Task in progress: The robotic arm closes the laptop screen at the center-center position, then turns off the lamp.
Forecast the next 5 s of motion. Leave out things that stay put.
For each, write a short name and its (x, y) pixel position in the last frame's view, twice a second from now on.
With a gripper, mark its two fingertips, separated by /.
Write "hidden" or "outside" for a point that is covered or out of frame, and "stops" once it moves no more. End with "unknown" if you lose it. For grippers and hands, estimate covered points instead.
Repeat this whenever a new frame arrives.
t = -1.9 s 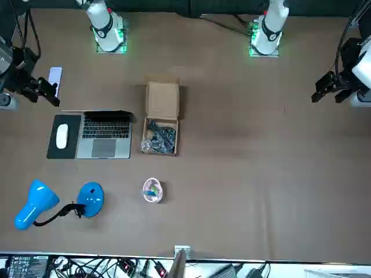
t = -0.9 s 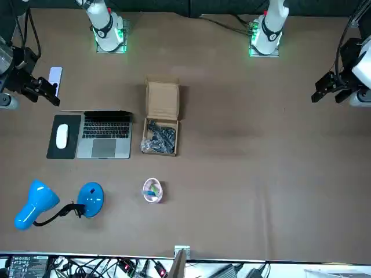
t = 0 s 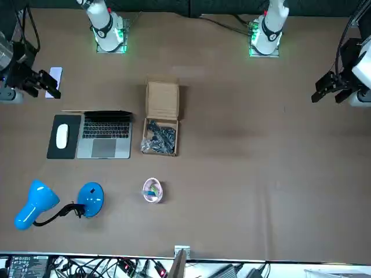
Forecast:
left gripper: (59, 98)/(37, 97) (61, 76)/(38, 75) (70, 65)/(50, 64) (72, 67)/(62, 65) (79, 78)/(76, 78) (87, 90)/(84, 89) (92, 100)/(89, 99) (94, 105)/(90, 105) (93, 115)/(90, 115) (94, 126)/(91, 125) (98, 137)/(95, 137)

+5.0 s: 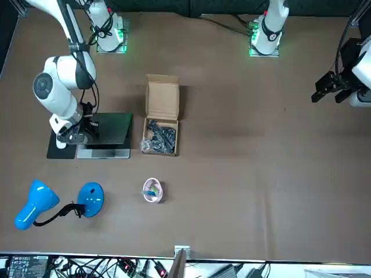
left gripper: (98, 137)/(95, 137) (102, 142)/(99, 142) (103, 144)/(100, 144) (100, 149)/(96, 148) (97, 153)/(93, 153) (99, 153)/(96, 152) (103, 151)/(99, 151) (106, 150)/(103, 149) (105, 163)/(102, 162) (103, 175)/(100, 175) (101, 188)/(99, 187)

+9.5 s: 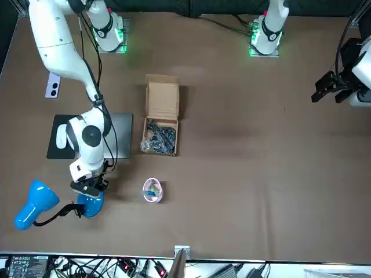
left gripper: (97, 191)/(94, 191) (96, 191)/(94, 191) (96, 191)/(93, 191) (96, 191)/(93, 191) (96, 190)/(93, 190) (96, 189)/(94, 189) (97, 187)/(94, 186) (101, 175)/(98, 174) (104, 164)/(101, 162) (106, 143)/(102, 142) (94, 115)/(88, 114)

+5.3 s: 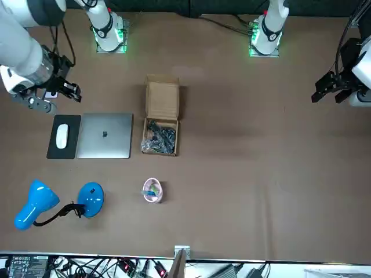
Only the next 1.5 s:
left gripper: (79, 101)/(67, 97) (70, 98)/(49, 93) (58, 91)/(35, 89) (59, 92)/(37, 90)

